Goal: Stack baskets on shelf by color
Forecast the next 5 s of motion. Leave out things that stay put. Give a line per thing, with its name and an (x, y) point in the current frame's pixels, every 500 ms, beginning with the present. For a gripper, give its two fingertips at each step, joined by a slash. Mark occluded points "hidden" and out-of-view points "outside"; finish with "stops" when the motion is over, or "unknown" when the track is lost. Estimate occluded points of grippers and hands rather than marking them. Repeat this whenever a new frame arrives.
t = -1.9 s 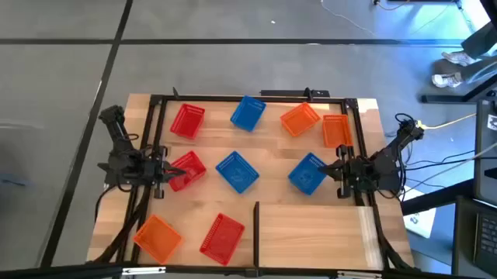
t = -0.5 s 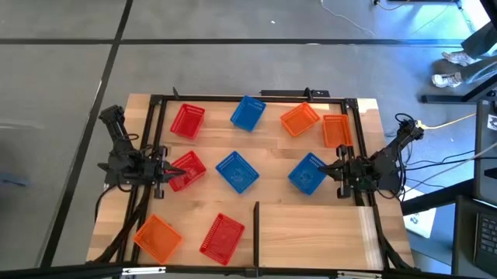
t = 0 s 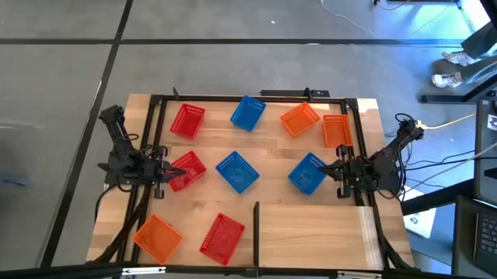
robot's left gripper: (185, 172)/(185, 173) (177, 158)/(177, 159) (175, 144)/(175, 144) (187, 166)/(187, 167) (215, 183)/(215, 183) (211, 184)/(211, 184) (213, 179)/(213, 180) (203, 175)/(205, 178) (195, 175)/(198, 178) (196, 179)/(199, 182) (196, 180)/(199, 183)
robot's right gripper: (318, 168)/(318, 168) (318, 171)/(318, 171) (318, 171)/(318, 171) (327, 163)/(327, 163) (331, 162)/(331, 162) (325, 167)/(325, 167) (322, 170)/(322, 170) (322, 170)/(322, 170) (324, 168)/(324, 168) stops

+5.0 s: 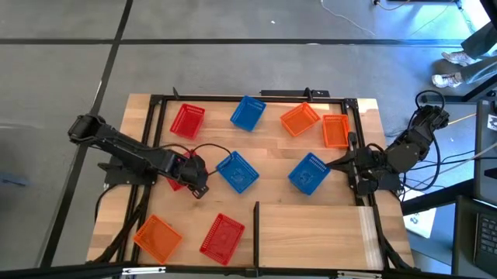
blue plastic basket: (237, 172) (237, 172) (237, 172) (236, 172) (235, 166) (235, 152) (251, 152) (265, 188) (271, 187) (267, 143) (261, 118)
robot's left gripper: (196, 180)/(199, 183) (212, 182)/(213, 187) (220, 173)/(220, 178) (224, 176)/(223, 180) (226, 177)/(226, 178) (224, 161)/(224, 161) (255, 165)/(255, 165) (259, 212)/(259, 212) (257, 207)/(257, 207) (262, 160)/(262, 160) (261, 132)/(261, 132)
robot's right gripper: (325, 167)/(325, 167) (325, 167)/(325, 167) (325, 167)/(325, 167) (324, 167)/(324, 167) (324, 167)/(324, 167) (324, 168)/(324, 168) (325, 169)/(325, 169) (328, 180)/(328, 180) (333, 177)/(333, 177) (333, 174)/(333, 174) (325, 125)/(325, 125)

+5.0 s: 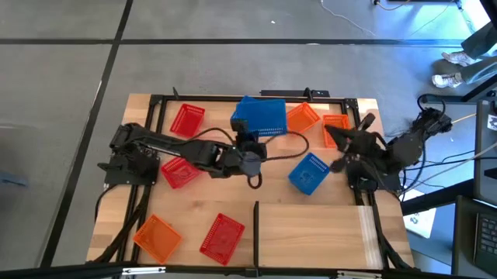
blue plastic basket: (261, 118) (270, 125) (276, 131) (276, 133) (276, 135) (277, 137) (277, 137) (277, 136) (279, 139) (280, 131) (296, 144)
robot's left gripper: (261, 132)/(261, 132) (263, 137)/(263, 137) (263, 136)/(263, 136) (263, 137)/(263, 137) (264, 140)/(264, 140) (265, 142)/(265, 142) (265, 143)/(265, 143) (268, 141)/(266, 143) (271, 149)/(269, 151) (270, 156)/(269, 158) (258, 149)/(260, 153)
robot's right gripper: (325, 125)/(325, 125) (311, 123)/(315, 118) (295, 134)/(299, 128) (292, 136)/(296, 131) (295, 132)/(299, 127) (293, 132)/(296, 128) (293, 132)/(293, 132) (293, 132)/(293, 132) (295, 130)/(295, 130) (299, 127)/(299, 126) (330, 122)/(330, 122)

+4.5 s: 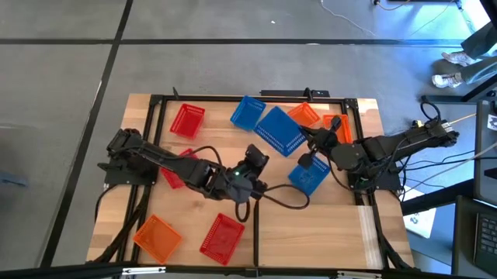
blue plastic basket: (280, 131) (296, 144) (311, 156) (326, 172) (338, 198) (346, 215) (346, 225) (348, 230) stops
robot's left gripper: (270, 156)/(269, 158) (258, 149)/(260, 153) (255, 166)/(255, 170) (244, 159)/(245, 163) (245, 156)/(245, 159) (245, 145)/(246, 149) (246, 139)/(246, 143) (246, 139)/(246, 143) (246, 154)/(245, 157) (244, 166)/(243, 170) (244, 166)/(243, 170)
robot's right gripper: (299, 127)/(299, 126) (330, 122)/(330, 122) (336, 141)/(336, 141) (346, 166)/(346, 166) (354, 189)/(354, 189) (368, 217)/(369, 217) (367, 233)/(367, 233) (372, 237)/(376, 235) (354, 225)/(359, 223) (322, 209)/(325, 206) (315, 225)/(317, 222)

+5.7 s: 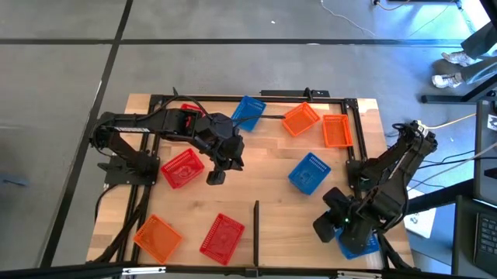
robot's left gripper: (244, 166)/(243, 170) (243, 167)/(243, 170) (221, 165)/(221, 168) (219, 180)/(219, 183) (224, 207)/(223, 210) (226, 213)/(225, 216) (225, 217)/(224, 220) (227, 220)/(227, 223) (226, 215)/(225, 218) stops
robot's right gripper: (318, 220)/(321, 218) (321, 218)/(324, 215) (323, 191)/(325, 187) (323, 181)/(325, 177) stops

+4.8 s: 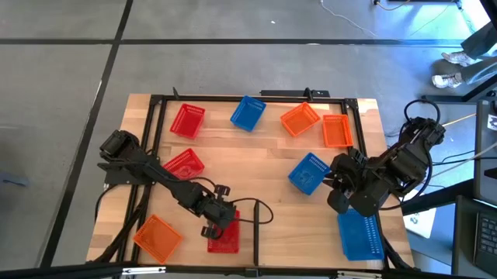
red plastic basket: (224, 231) (224, 230) (224, 230) (223, 229) (222, 225) (222, 211) (239, 175) (263, 136) (264, 134) (268, 133) (270, 135)
robot's left gripper: (227, 214)/(226, 217) (227, 210)/(226, 213) (225, 208)/(224, 211) (221, 207)/(220, 210) (220, 207)/(220, 208) (219, 197)/(219, 197) (229, 153)/(229, 153) (249, 125)/(249, 125) (250, 123)/(250, 123) (254, 122)/(254, 122) (258, 125)/(258, 125)
robot's right gripper: (323, 181)/(325, 177) (322, 181)/(325, 176) (322, 181)/(325, 176) (322, 180)/(324, 175) (321, 178)/(323, 174) (322, 179)/(324, 175) (317, 172)/(319, 167) (296, 166)/(298, 161) (289, 159)/(289, 157) (284, 150)/(288, 143) (285, 145)/(289, 138)

